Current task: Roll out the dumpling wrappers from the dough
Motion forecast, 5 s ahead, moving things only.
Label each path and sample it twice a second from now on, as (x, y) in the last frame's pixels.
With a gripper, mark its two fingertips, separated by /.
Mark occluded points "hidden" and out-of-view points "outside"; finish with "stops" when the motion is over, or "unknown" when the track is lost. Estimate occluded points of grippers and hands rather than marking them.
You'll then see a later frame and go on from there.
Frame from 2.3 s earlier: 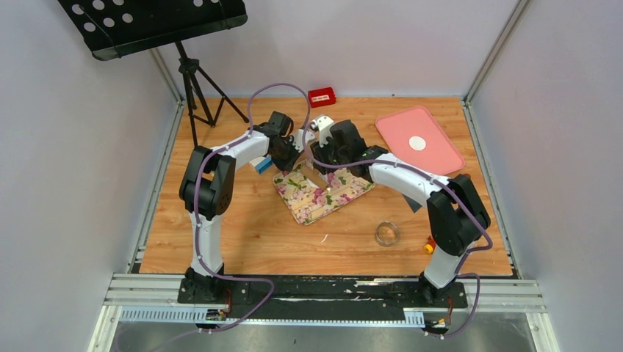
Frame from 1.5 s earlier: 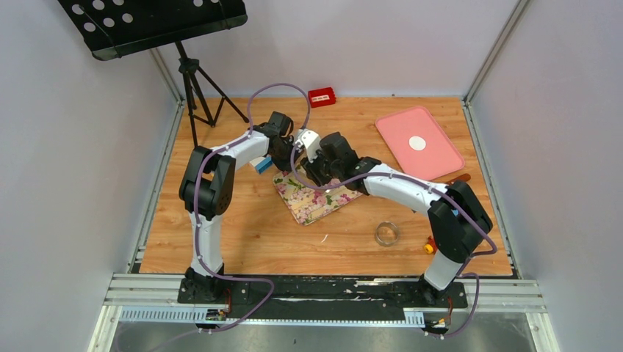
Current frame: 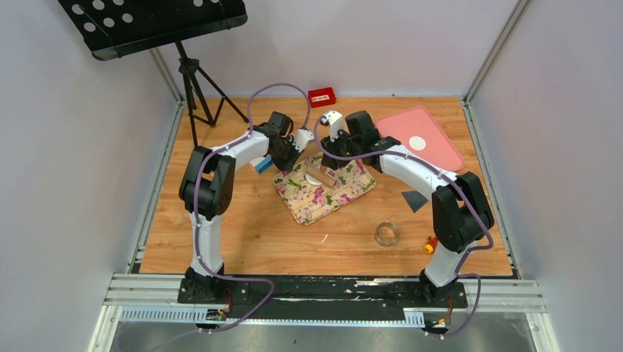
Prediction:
wooden dough roller: (324, 172) (324, 170) (325, 169) (326, 167) (331, 163) (335, 163) (326, 161) (321, 165) (319, 167) (319, 172) (321, 178)
robot's right gripper: (323, 162)/(328, 158) (322, 159)/(327, 155) (323, 157)/(329, 154) (326, 159)/(332, 155) (336, 159)/(342, 155) (344, 166)/(349, 161) (327, 157)/(330, 150) (322, 166)/(324, 159) (320, 165)/(320, 157) (326, 176)/(325, 169) (331, 178)/(331, 171)

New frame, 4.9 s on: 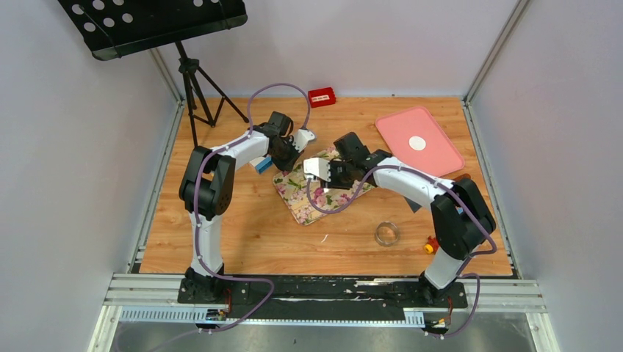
wooden dough roller: (320, 178) (321, 176) (322, 175) (322, 181) (321, 188) stops
robot's left gripper: (291, 171)/(291, 171) (291, 171)/(291, 171) (291, 170)/(291, 171) (285, 150)/(297, 168) (306, 159)/(309, 180) (314, 168)/(316, 186) (313, 167)/(314, 181) (314, 171)/(314, 184) (316, 171)/(316, 185) (313, 178)/(314, 185) (316, 185)/(316, 185)
robot's right gripper: (332, 185)/(332, 177) (325, 167)/(326, 159) (329, 172)/(329, 164) (339, 168)/(340, 160) (339, 174)/(340, 166) (337, 180)/(338, 172) (337, 182)/(338, 174) (338, 181)/(340, 173) (337, 182)/(339, 174) (337, 180)/(338, 173) (334, 180)/(337, 168)

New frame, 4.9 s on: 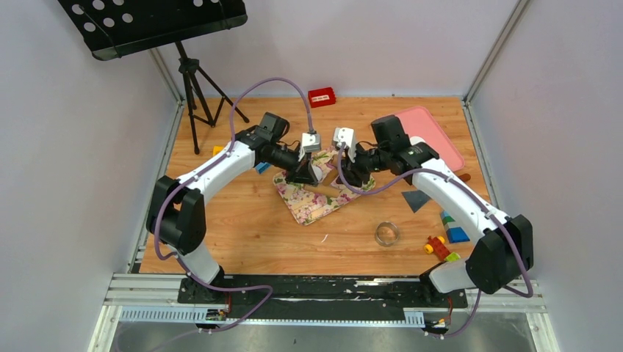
wooden dough roller: (325, 186) (323, 189) (320, 193) (318, 195) (318, 195) (321, 188) (325, 177) (322, 170) (317, 165) (314, 171) (314, 175)
robot's left gripper: (317, 184)/(317, 184) (315, 186)/(315, 186) (314, 191)/(314, 191) (313, 193)/(313, 193) (313, 193)/(313, 193) (313, 194)/(313, 194) (308, 173)/(311, 192) (272, 150)/(287, 164) (275, 157)/(288, 168) (282, 166)/(288, 171) (289, 173)/(289, 173)
robot's right gripper: (337, 180)/(338, 173) (329, 181)/(331, 168) (328, 180)/(330, 167) (332, 184)/(333, 172) (331, 186)/(332, 180) (329, 186)/(330, 180) (332, 177)/(333, 170) (323, 159)/(324, 151) (320, 162)/(320, 154) (320, 171)/(319, 163) (324, 178)/(322, 170)

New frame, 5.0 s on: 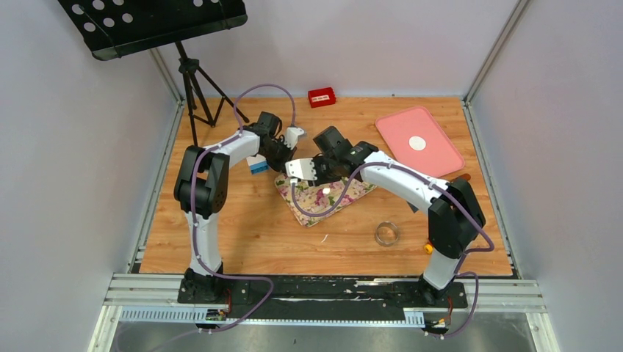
wooden dough roller: (314, 175) (315, 179) (316, 183) (317, 187) (318, 194) (323, 189) (324, 177) (318, 170) stops
robot's right gripper: (324, 177)/(322, 170) (325, 181)/(323, 174) (327, 186)/(325, 178) (329, 190)/(327, 182) (333, 197)/(331, 189) (326, 184)/(326, 176) (327, 167)/(331, 162) (326, 154)/(331, 152) (328, 163)/(333, 162) stops

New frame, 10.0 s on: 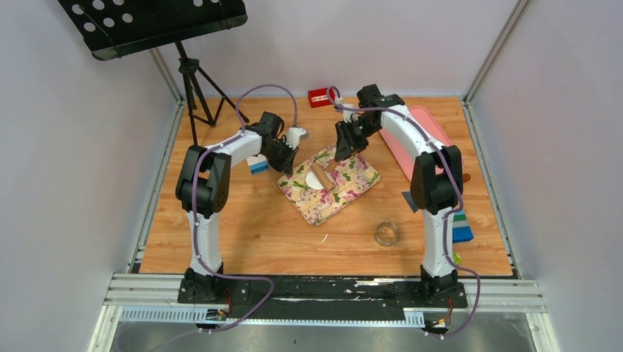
wooden dough roller: (326, 174) (324, 176) (322, 178) (319, 178) (317, 179) (315, 180) (320, 181) (331, 183) (342, 184) (321, 187) (316, 192)
robot's right gripper: (337, 160)/(342, 159) (334, 162)/(339, 161) (331, 163)/(336, 162) (329, 165)/(333, 163) (326, 166)/(331, 164) (325, 166)/(329, 165) (324, 166)/(329, 164) (336, 150)/(340, 148) (356, 179)/(355, 171) (331, 178)/(328, 170) (328, 187)/(324, 180)

